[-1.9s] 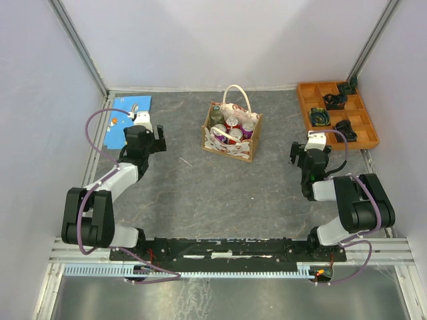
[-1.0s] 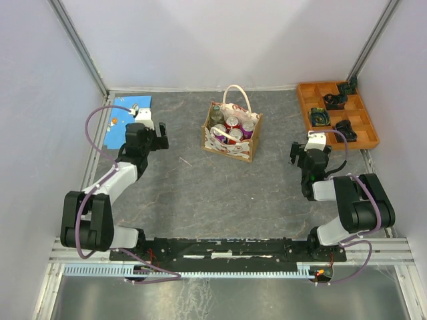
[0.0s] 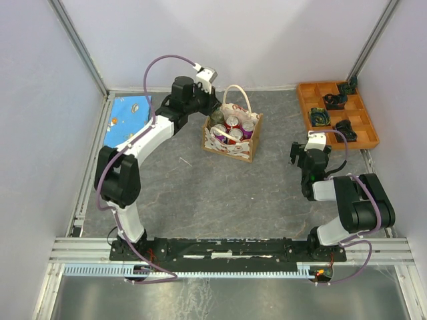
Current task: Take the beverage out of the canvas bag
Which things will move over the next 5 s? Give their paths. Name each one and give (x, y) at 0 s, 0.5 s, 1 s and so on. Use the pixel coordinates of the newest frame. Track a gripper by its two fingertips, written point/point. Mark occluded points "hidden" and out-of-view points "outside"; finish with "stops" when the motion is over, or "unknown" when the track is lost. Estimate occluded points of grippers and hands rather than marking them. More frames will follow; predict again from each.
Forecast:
purple soda can: (220, 135) (220, 135) (220, 135) (220, 135) hidden hidden hidden (216, 121) (213, 112) hidden (177, 151)
robot's left gripper: (221, 104)/(221, 104) (220, 118)/(229, 124) (212, 120)/(227, 129) (212, 122)/(226, 132) (212, 126)/(226, 135) (215, 132)/(226, 140) (215, 132)/(226, 140) (212, 122)/(224, 130) (201, 99)/(215, 108) (166, 109)/(182, 114) (167, 139)/(182, 142)

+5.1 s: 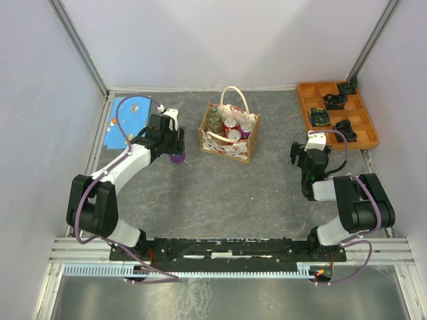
purple soda can: (177, 151) (188, 156) (191, 163) stops
robot's left gripper: (168, 146)/(183, 147) (180, 150)/(194, 152) (183, 157)/(197, 160) (181, 148)/(201, 152) (191, 93)/(207, 97) (223, 113)/(236, 119) (225, 129)/(240, 138) (225, 131)/(242, 141) (228, 134)/(242, 142) stops

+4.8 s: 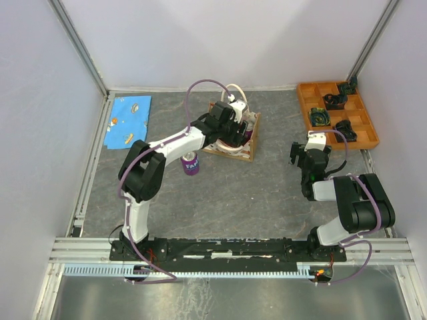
red cola can: (233, 139) (236, 127) (229, 111) (206, 111) (206, 158) (214, 164) stops
robot's left gripper: (231, 134)/(243, 141) (234, 118)/(247, 126) (223, 95)/(238, 106) (198, 96)/(215, 106) (201, 147)/(215, 155) (212, 154)/(225, 162) (212, 154)/(228, 164) (213, 140)/(230, 151) (233, 95)/(241, 102) (235, 111)/(240, 118) (242, 115)/(244, 124)

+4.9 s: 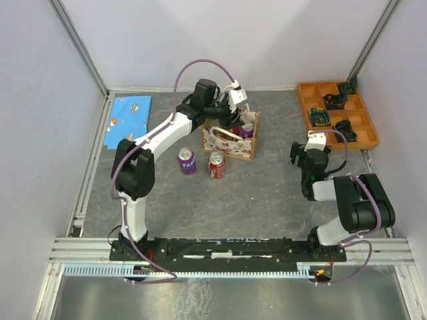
robot's left gripper: (241, 114)/(244, 124) (245, 119)/(248, 129) (247, 114)/(251, 132) (247, 114)/(251, 132) (247, 115)/(251, 134) (247, 119)/(250, 137) (247, 119)/(250, 137) (249, 121)/(251, 138) (249, 121)/(251, 135) stops

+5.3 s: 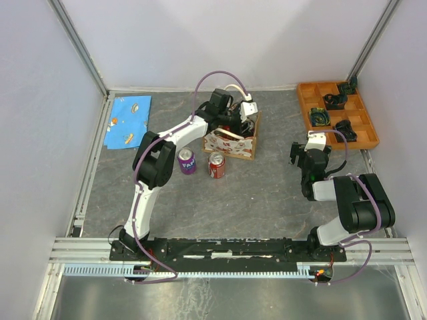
purple soda can: (248, 130) (248, 127) (248, 121) (245, 112) (237, 111) (234, 119) (244, 152) (243, 168) stops
robot's left gripper: (249, 121)/(251, 134) (249, 116)/(253, 128) (248, 112)/(252, 124) (244, 95)/(250, 109) (232, 91)/(239, 107) (230, 101)/(238, 118) (248, 140)/(253, 155) (246, 154)/(250, 167) (247, 153)/(251, 166) (245, 150)/(252, 169) (251, 103)/(260, 128)

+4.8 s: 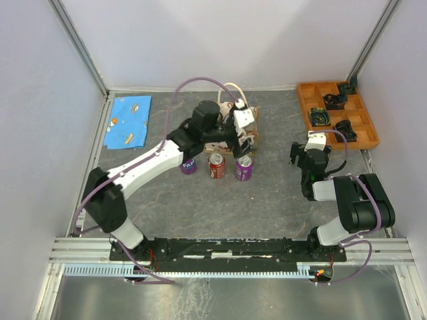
red cola can: hidden (230, 127) (230, 127) (230, 127) (230, 127) (230, 127) (230, 127) (230, 127) (231, 126) (236, 118) (238, 105)
robot's left gripper: (250, 125)/(258, 148) (240, 77)/(249, 94) (234, 96)/(243, 109) (228, 105)/(238, 118) (226, 108)/(236, 122) (228, 114)/(237, 127) (227, 115)/(236, 128) (226, 118)/(235, 131) (228, 119)/(236, 131) (233, 109)/(242, 122) (233, 92)/(243, 106)

